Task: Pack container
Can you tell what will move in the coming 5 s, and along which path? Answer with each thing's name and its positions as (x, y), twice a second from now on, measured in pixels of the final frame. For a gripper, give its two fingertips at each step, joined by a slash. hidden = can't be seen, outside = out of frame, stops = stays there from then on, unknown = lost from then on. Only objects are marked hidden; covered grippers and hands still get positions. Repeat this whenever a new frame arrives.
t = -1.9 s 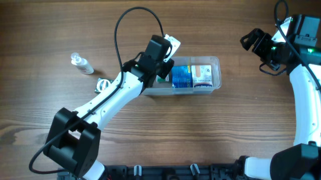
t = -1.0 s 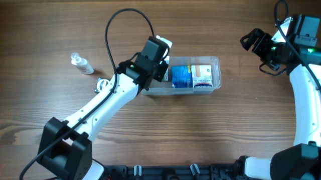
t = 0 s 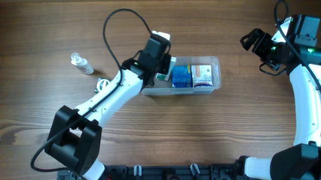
white Panadol box: (166, 69) (167, 68) (168, 67) (166, 67) (165, 67) (165, 69) (164, 69) (157, 71) hidden hidden hidden
robot's left gripper: (161, 57)/(161, 57) (176, 70)/(176, 70) (186, 70)/(186, 70) (180, 76)/(180, 76) (168, 74)/(168, 74) (190, 67)/(190, 67) (182, 63)/(182, 63) (171, 70)/(171, 70) (169, 64)/(169, 64) (164, 64)/(164, 64) (165, 68)/(165, 68)

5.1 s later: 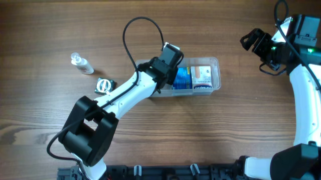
clear plastic container: (178, 77) (179, 84) (179, 84) (178, 81) (176, 78) (175, 76) stops
robot's left gripper: (165, 69)/(165, 69) (174, 87)/(174, 87) (168, 84)/(169, 84) (150, 64)/(151, 64) (157, 76)/(157, 76) (157, 82)/(158, 82) (152, 81)/(152, 81) (153, 73)/(154, 73) (149, 72)/(156, 71) (105, 76)/(122, 74) (95, 84)/(115, 83)

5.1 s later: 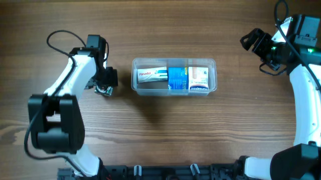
small dark green box: (104, 87) (106, 86) (109, 84) hidden hidden hidden hidden hidden (180, 74) stops
robot's left gripper: (94, 86)/(113, 85) (100, 89)/(111, 89) (107, 79)/(120, 81) (142, 60)/(156, 64) (167, 75)/(180, 75) (173, 76)/(186, 76) (171, 76)/(188, 76) (170, 75)/(187, 75) (107, 57)/(129, 51) (63, 60)/(80, 52) (69, 60)/(83, 55)

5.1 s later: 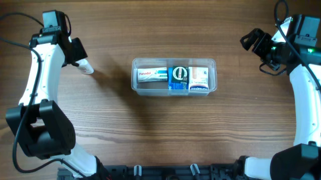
small white bottle: (83, 64) (83, 64) (86, 64) (106, 61) (143, 67) (149, 73) (156, 80) stops
robot's left gripper: (70, 59)/(82, 55) (75, 59)/(79, 58) (77, 63)/(81, 61) (96, 50)/(102, 50) (135, 59)/(141, 59) (149, 72)/(154, 72) (152, 71)/(159, 71) (147, 74)/(160, 74) (99, 57)/(121, 54) (51, 110)/(79, 101) (82, 125)/(111, 119)

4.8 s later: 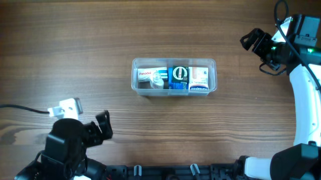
robot's left gripper: (78, 120)/(107, 113) (81, 122)/(110, 117) (79, 117)/(106, 110) (82, 124)/(104, 115) (87, 122)/(108, 113) stops
robot's right gripper: (242, 40)/(261, 54) (242, 40)/(261, 54) (242, 40)/(261, 54) (242, 40)/(261, 54) (242, 40)/(261, 54) (242, 40)/(261, 54) (242, 40)/(261, 54) (242, 38)/(262, 52) (252, 54)/(282, 62) (231, 99)/(260, 97) (225, 109)/(251, 107)

